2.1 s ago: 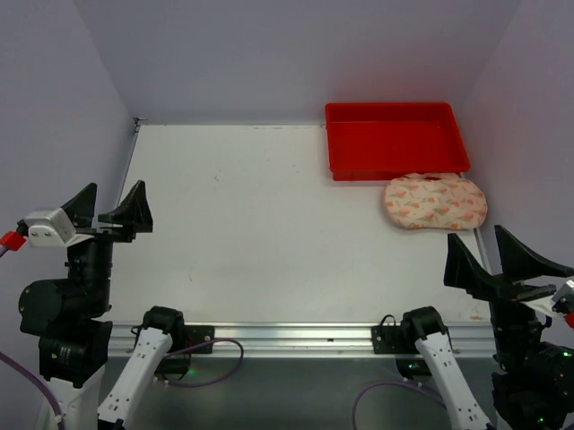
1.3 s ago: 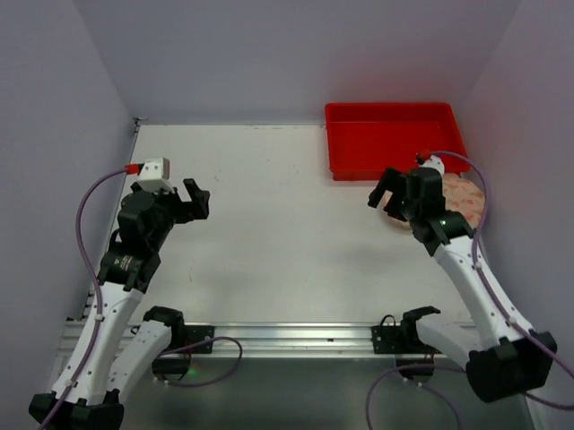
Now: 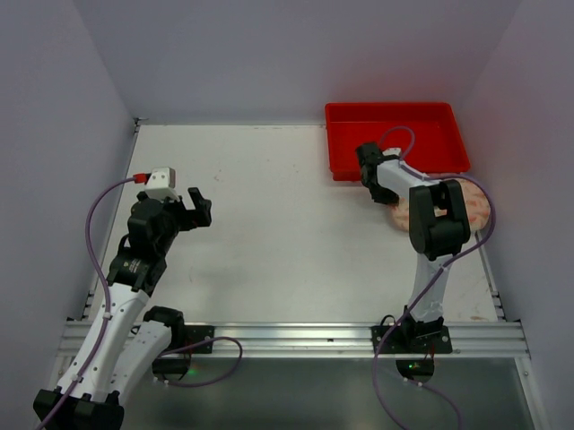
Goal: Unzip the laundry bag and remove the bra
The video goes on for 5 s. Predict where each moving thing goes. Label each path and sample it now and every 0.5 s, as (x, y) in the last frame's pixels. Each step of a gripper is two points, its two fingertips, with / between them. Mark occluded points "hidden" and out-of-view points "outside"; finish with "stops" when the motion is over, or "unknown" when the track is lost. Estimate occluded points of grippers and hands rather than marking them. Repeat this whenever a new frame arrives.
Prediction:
floral mesh laundry bag: (439, 203) (352, 218) (282, 227) (281, 222) (272, 220) (267, 220) (267, 220) (267, 219) (268, 214) stops
robot's left gripper: (177, 204)/(209, 202) (177, 204)/(209, 202) (200, 210)/(227, 206) (241, 232)/(267, 227) (235, 203)/(262, 199) (252, 255)/(271, 242) (268, 250)/(281, 235) (276, 236)/(276, 236) (281, 222)/(281, 222) stops
robot's right gripper: (393, 202)/(399, 202) (310, 221)/(310, 220) (262, 202)/(289, 201) (327, 221)/(342, 227) (301, 238)/(311, 242) (298, 230)/(315, 236) (300, 232)/(317, 238) (297, 242)/(312, 242) (294, 244)/(304, 242) (296, 237)/(304, 236) (299, 236)/(299, 236)

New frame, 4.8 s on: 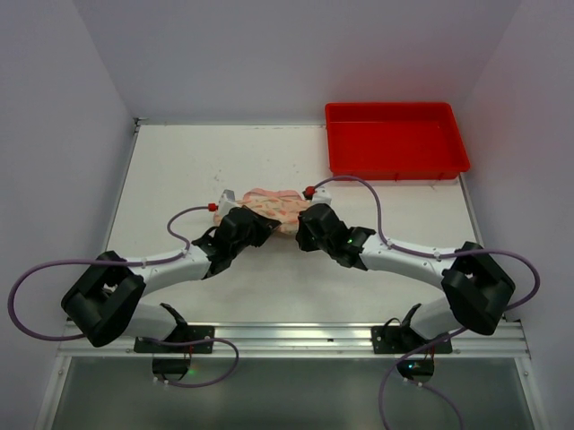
floral mesh laundry bag: (267, 212) (272, 209) (271, 207) (262, 206) (263, 206) (278, 208) (277, 213) (277, 217) (278, 216) (266, 214) (247, 202)
robot's left gripper: (279, 222)/(279, 222) (269, 219)/(269, 219) (246, 214)/(262, 209) (230, 243)/(248, 229) (247, 237)/(247, 237) (247, 220)/(249, 219) (220, 230)/(239, 216) (243, 233)/(244, 232) (239, 222)/(239, 222) (218, 199)/(239, 191) (220, 228)/(240, 215)
robot's right gripper: (297, 236)/(300, 236) (307, 235)/(307, 235) (300, 246)/(300, 246) (256, 243)/(256, 243) (264, 249)/(264, 249) (298, 243)/(298, 243) (249, 237)/(249, 237) (247, 242)/(247, 242) (317, 226)/(317, 226) (295, 236)/(295, 236) (241, 231)/(241, 231)

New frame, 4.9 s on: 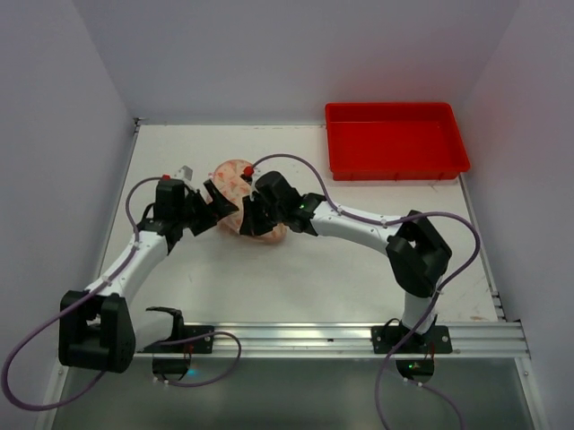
robot's left gripper: (217, 222)/(237, 208) (241, 229)/(241, 229) (250, 205)/(250, 205) (250, 224)/(250, 224) (254, 222)/(254, 222) (253, 222)/(253, 222) (252, 223)/(252, 223) (253, 228)/(253, 228) (253, 228)/(253, 228) (252, 222)/(252, 222) (255, 226)/(255, 226)
robot's right gripper: (241, 231)/(241, 231) (245, 236)/(245, 236) (304, 239)/(304, 239) (299, 238)/(303, 237) (263, 242)/(277, 239) (258, 249)/(269, 249) (257, 244)/(268, 246) (257, 238)/(264, 240) (263, 242)/(263, 242) (281, 236)/(281, 236) (303, 238)/(303, 238)

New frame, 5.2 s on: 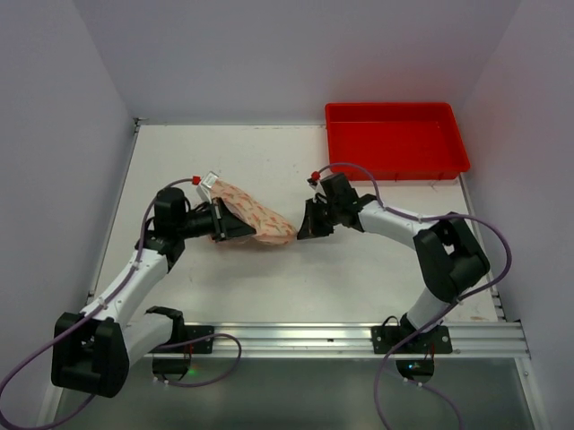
floral mesh laundry bag: (251, 217) (272, 221) (276, 222) (278, 222) (282, 220) (295, 221) (303, 222) stops
robot's left gripper: (255, 231)/(255, 231) (247, 261)/(261, 257) (228, 238)/(246, 230) (258, 221)/(264, 219) (276, 213)/(277, 212) (315, 213)/(336, 213) (240, 179)/(266, 172) (191, 211)/(218, 202) (191, 217)/(216, 207) stops
robot's right gripper: (300, 236)/(300, 236) (311, 251)/(314, 250) (301, 241)/(323, 235) (311, 238)/(339, 234) (317, 242)/(345, 239) (337, 229)/(366, 228) (303, 222)/(330, 215) (254, 237)/(277, 225) (269, 231)/(276, 228) (273, 224)/(273, 224) (269, 234)/(274, 231)

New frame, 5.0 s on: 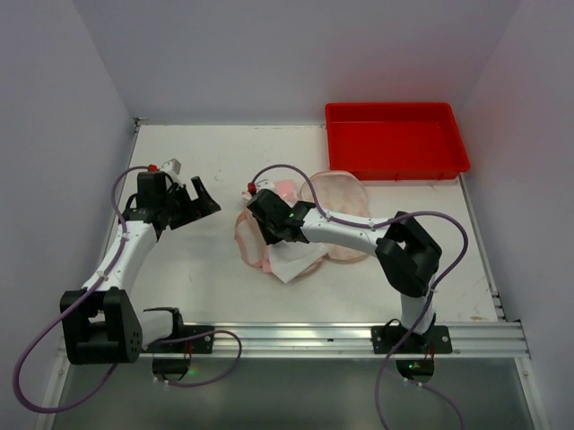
floral mesh laundry bag: (306, 221) (309, 221) (312, 221) (316, 221) stops
white bra: (287, 236) (290, 236) (292, 235) (297, 235) (297, 234) (302, 226) (310, 182) (371, 130) (387, 136) (397, 155) (399, 132)
robot's right gripper: (269, 234)/(274, 232) (271, 236)/(279, 232) (278, 226)/(286, 223) (287, 228)/(287, 228) (288, 220)/(289, 219) (292, 216)/(292, 216) (318, 157)/(318, 157) (387, 85)/(387, 85) (408, 105)/(408, 105) (416, 131)/(416, 131) (416, 107)/(416, 107)

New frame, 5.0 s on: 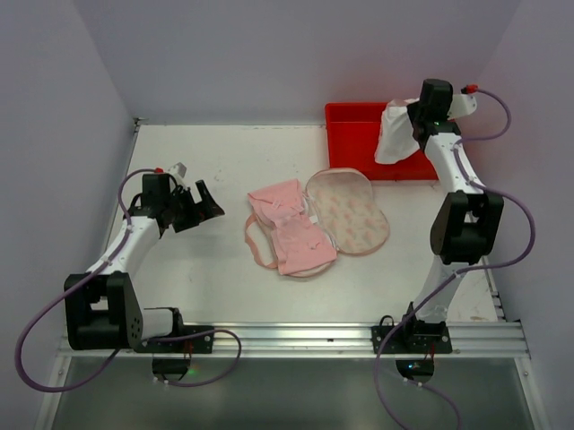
white bra: (401, 131) (372, 141) stops
pink bra: (292, 228) (292, 228) (292, 228) (293, 227) (294, 225) (282, 208) (328, 141) (374, 118) (371, 134) (368, 137) (364, 143)
robot's right gripper: (419, 105)/(419, 105) (366, 109)/(374, 123) (338, 110)/(362, 120) (266, 224)/(291, 214) (282, 225)/(286, 223) (284, 206)/(284, 206) (345, 120)/(345, 120) (404, 83)/(404, 83) (390, 97)/(390, 97) (389, 100)/(400, 92) (351, 105)/(382, 91)

